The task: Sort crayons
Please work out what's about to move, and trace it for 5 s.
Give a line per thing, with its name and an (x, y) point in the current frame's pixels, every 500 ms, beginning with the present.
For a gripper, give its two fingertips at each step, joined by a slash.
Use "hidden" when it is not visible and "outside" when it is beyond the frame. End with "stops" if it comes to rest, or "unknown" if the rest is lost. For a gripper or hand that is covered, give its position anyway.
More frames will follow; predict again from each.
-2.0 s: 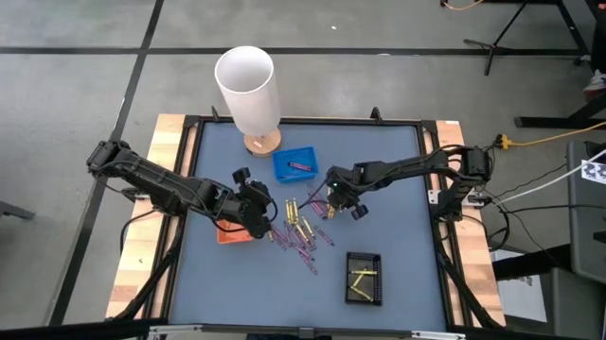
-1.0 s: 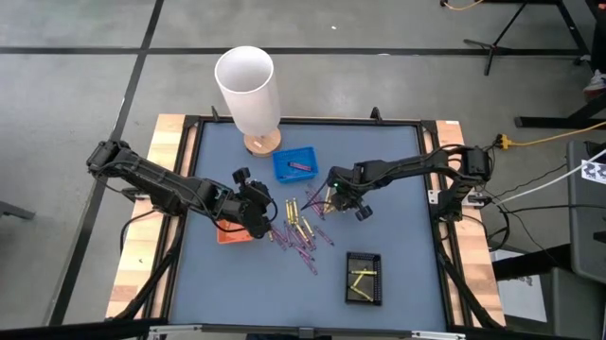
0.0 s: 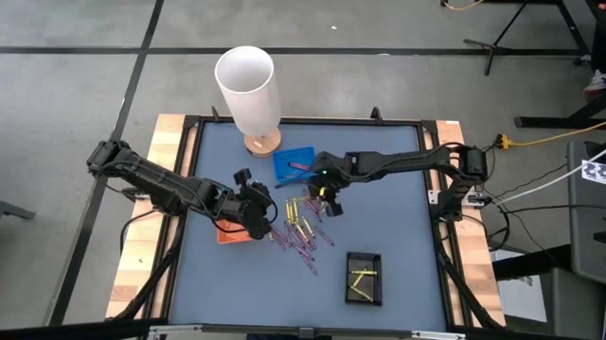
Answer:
orange crayon: (299, 198) (284, 187) (283, 189) (283, 191) (282, 191) (282, 192) (273, 195) (264, 199) hidden hidden hidden
robot's left gripper: (271, 194)/(274, 202) (271, 195)/(274, 203) (276, 192)/(279, 200) (281, 187)/(284, 195) (282, 189)/(284, 193) (283, 191)/(283, 191) (281, 197)/(281, 198) (247, 213)/(247, 213) (239, 218)/(239, 219) (239, 216)/(239, 223) (241, 209)/(242, 217)
robot's right gripper: (310, 198)/(310, 197) (290, 189)/(290, 188) (285, 193)/(284, 192) (285, 193)/(284, 192) (285, 193)/(284, 192) (285, 193)/(284, 192) (286, 195)/(285, 186) (301, 202)/(300, 193) (316, 208)/(315, 199) (325, 200)/(325, 191) (327, 200)/(326, 191)

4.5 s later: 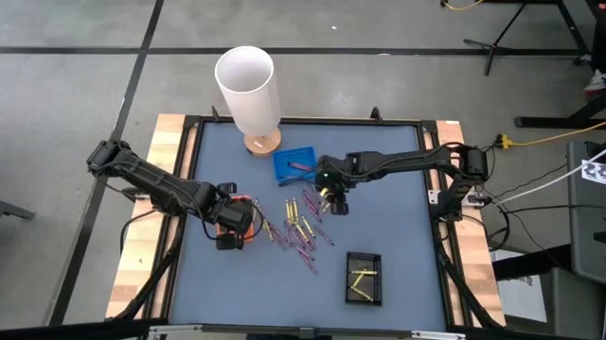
orange crayon: (330, 201) (330, 201) (330, 201) (329, 202) (326, 203) (315, 202) (290, 197) (277, 199) (274, 201) (271, 203) (269, 204)
robot's left gripper: (239, 216)/(239, 223) (241, 209)/(242, 217) (241, 209)/(242, 218) (243, 210)/(243, 218) (245, 211)/(245, 219) (251, 213)/(251, 221) (262, 210)/(263, 218) (266, 202)/(267, 210) (271, 203)/(272, 211) stops
robot's right gripper: (325, 200)/(325, 191) (327, 200)/(326, 191) (332, 206)/(330, 198) (332, 205)/(331, 200) (332, 205)/(331, 204) (323, 203)/(322, 202) (292, 199)/(292, 198) (277, 200)/(277, 199) stops

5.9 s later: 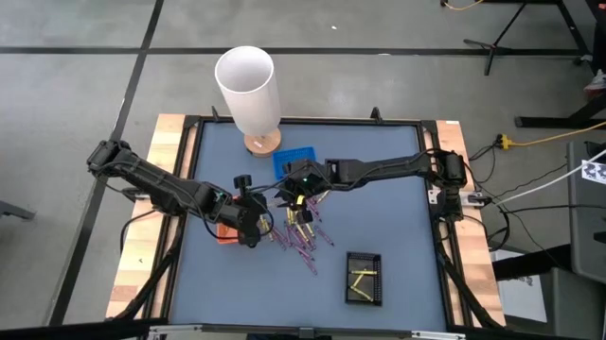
robot's left gripper: (266, 207)/(266, 208) (234, 213)/(234, 214) (234, 209)/(234, 212) (234, 205)/(236, 212) stops
robot's right gripper: (278, 207)/(276, 199) (301, 206)/(299, 197) (316, 195)/(315, 186) (314, 205)/(315, 197) (313, 217)/(316, 210) (313, 219)/(317, 212) (315, 220)/(319, 212) (315, 220)/(318, 215) (317, 220)/(317, 219) (315, 221)/(315, 220) (305, 214)/(306, 213)

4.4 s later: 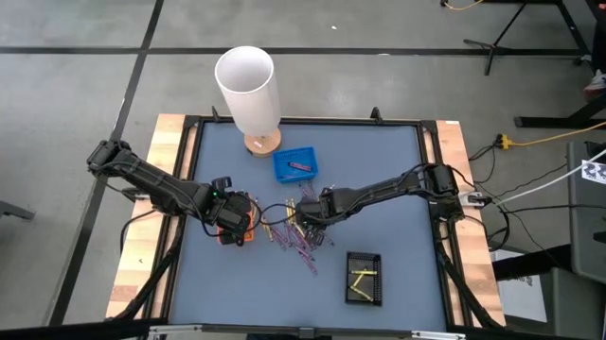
robot's right gripper: (315, 220)/(315, 219) (308, 219)/(309, 218) (302, 179)/(302, 177) (302, 163)/(302, 162) (302, 163)/(303, 161) (302, 165)/(304, 159) (325, 186)/(327, 180) (327, 222)/(327, 215) (329, 243)/(329, 236) (325, 245)/(326, 238) (324, 241)/(326, 235)

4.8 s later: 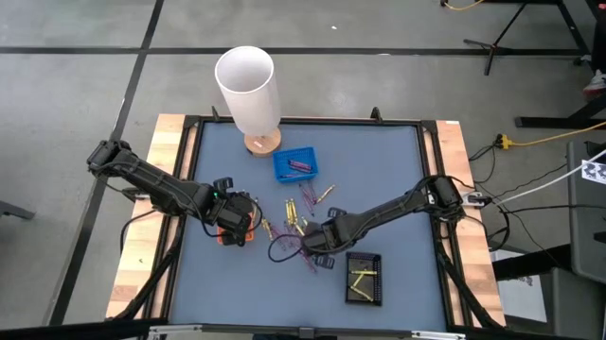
robot's left gripper: (240, 207)/(241, 215) (240, 207)/(241, 215) (241, 207)/(242, 215) (242, 208)/(243, 215) (258, 203)/(259, 211) (263, 191)/(264, 198) (263, 182)/(265, 189) stops
robot's right gripper: (324, 241)/(326, 235) (324, 242)/(326, 236) (325, 241)/(327, 235) (325, 241)/(327, 235) (326, 238)/(326, 237) (323, 233)/(323, 233) (322, 191)/(322, 190) (316, 166)/(316, 165) (317, 164)/(317, 163) (297, 155)/(297, 154) (300, 149)/(299, 144)

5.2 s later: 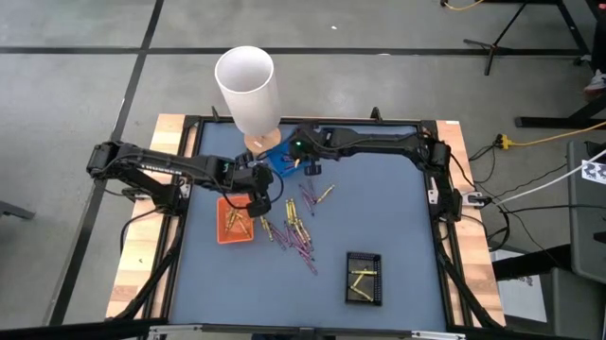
orange crayon: (326, 194) (326, 194) (326, 194) (326, 194) (326, 194) (325, 195) (322, 196) (310, 196) (299, 197) (288, 196) (285, 195)
robot's left gripper: (266, 182)/(268, 189) (282, 202)/(283, 209) (285, 205)/(286, 212) (284, 206)/(285, 212) (284, 206)/(285, 212) (284, 206)/(285, 213) (284, 206)/(285, 213) (284, 206)/(285, 212) (286, 205)/(286, 212) (286, 201)/(287, 208) (283, 195)/(286, 201)
robot's right gripper: (303, 150)/(302, 143) (318, 164)/(318, 156) (325, 180)/(324, 173) (326, 198)/(325, 191) (327, 198)/(326, 191) (328, 197)/(327, 192) (327, 197)/(327, 195) (319, 201)/(319, 200) (300, 198)/(300, 197) (292, 196)/(292, 195) (290, 195)/(290, 194)

